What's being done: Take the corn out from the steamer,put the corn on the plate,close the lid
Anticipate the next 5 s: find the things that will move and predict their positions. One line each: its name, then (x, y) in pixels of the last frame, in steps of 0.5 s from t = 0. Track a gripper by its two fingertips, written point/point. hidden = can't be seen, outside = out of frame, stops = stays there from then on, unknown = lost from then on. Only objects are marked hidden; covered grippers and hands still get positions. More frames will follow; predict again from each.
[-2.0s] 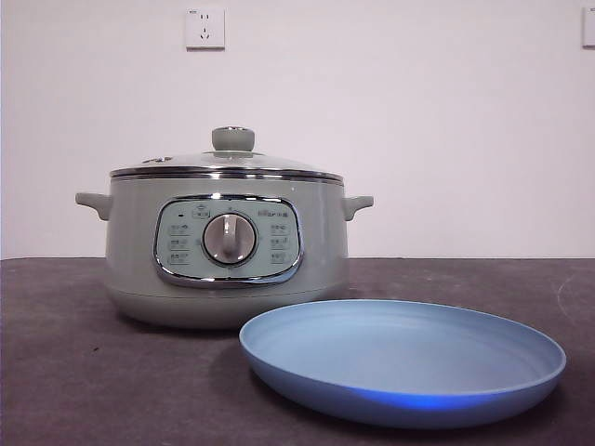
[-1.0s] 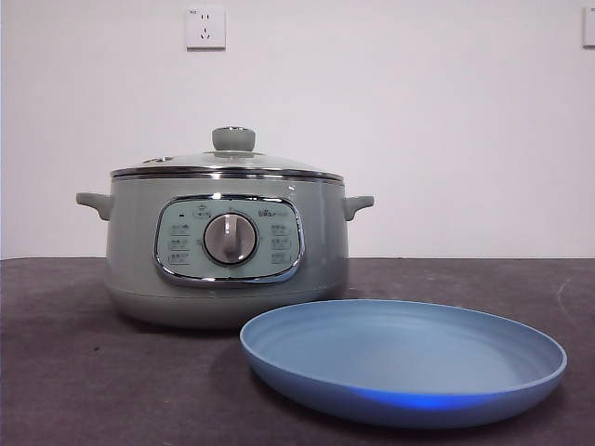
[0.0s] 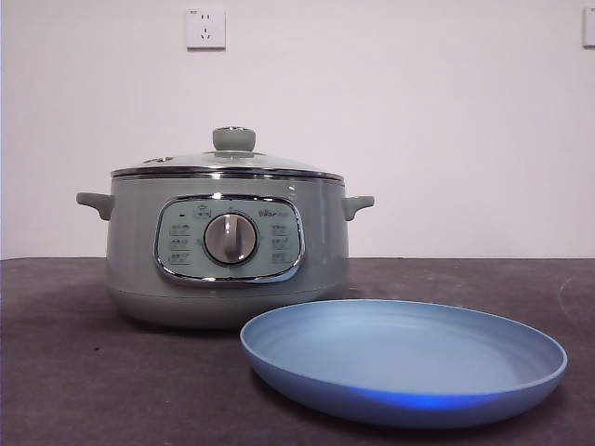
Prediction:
glass lid with knob: (228, 160) (228, 160) (228, 160) (228, 160) (228, 160) (228, 160) (228, 160) (226, 153) (205, 46) hidden hidden
left gripper: outside outside outside (148, 36)/(197, 0) (193, 89)/(245, 61) (213, 152)/(266, 140) (223, 153)/(260, 149) (230, 153)/(262, 149) outside outside outside
right gripper: outside outside outside outside (456, 0)/(511, 4) (456, 0)/(511, 4) (456, 0)/(511, 4) (457, 0)/(514, 5) (456, 0)/(512, 3) (414, 0)/(474, 25) (326, 17)/(392, 59)

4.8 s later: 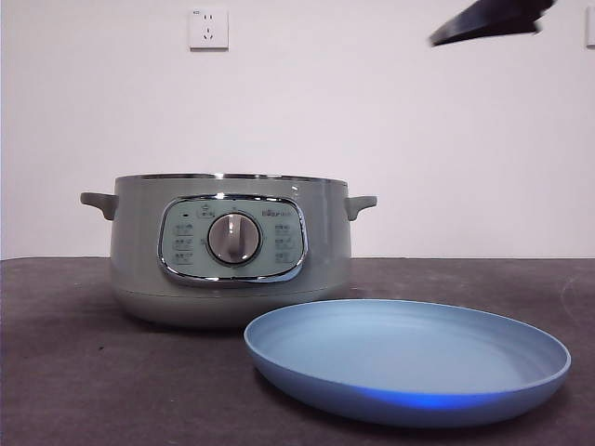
yellow corn cob: hidden hidden hidden hidden hidden hidden (301, 36) (425, 25) (452, 218) (430, 325) (426, 336)
right gripper: (366, 0)/(430, 43) (277, 38)/(344, 80) (201, 95)/(272, 130) (184, 204)/(260, 213) (188, 236)/(255, 241) (212, 201)/(248, 203) (262, 46)/(297, 39) (372, 46)/(411, 30) (388, 225)/(430, 212) (366, 327)/(409, 313) (355, 251)/(424, 260)

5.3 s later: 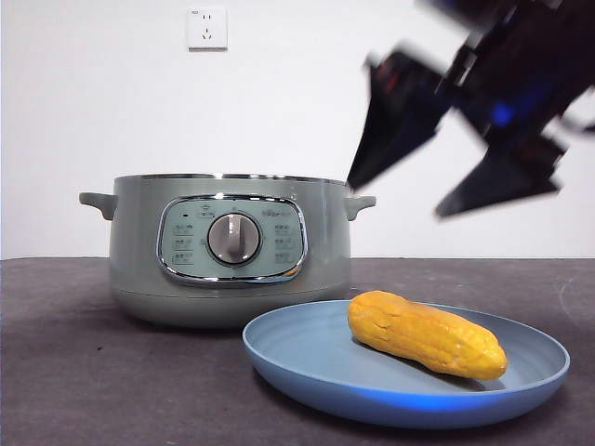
glass lid with knob: hidden (168, 4) (220, 90) (233, 135) (231, 151) (230, 156) stops
left gripper: outside outside (220, 69)/(257, 62) (232, 119)/(267, 112) (232, 139)/(265, 134) (231, 148)/(264, 144) (233, 150)/(266, 146) (233, 153)/(266, 149) (229, 153)/(263, 149) (216, 149)/(264, 141) (201, 92)/(247, 76)

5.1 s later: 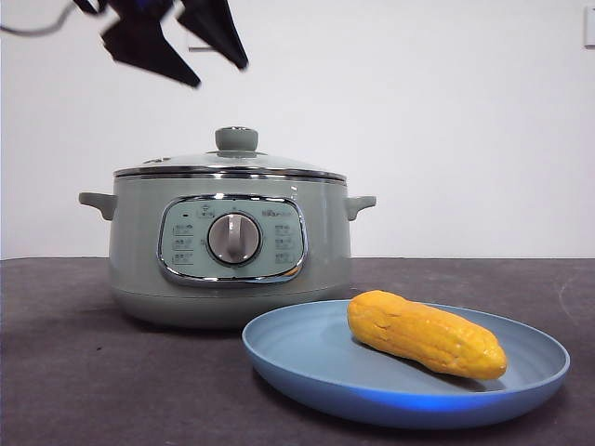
left gripper: (199, 85)/(245, 68) (125, 15)/(172, 0) outside outside outside outside outside outside outside outside outside

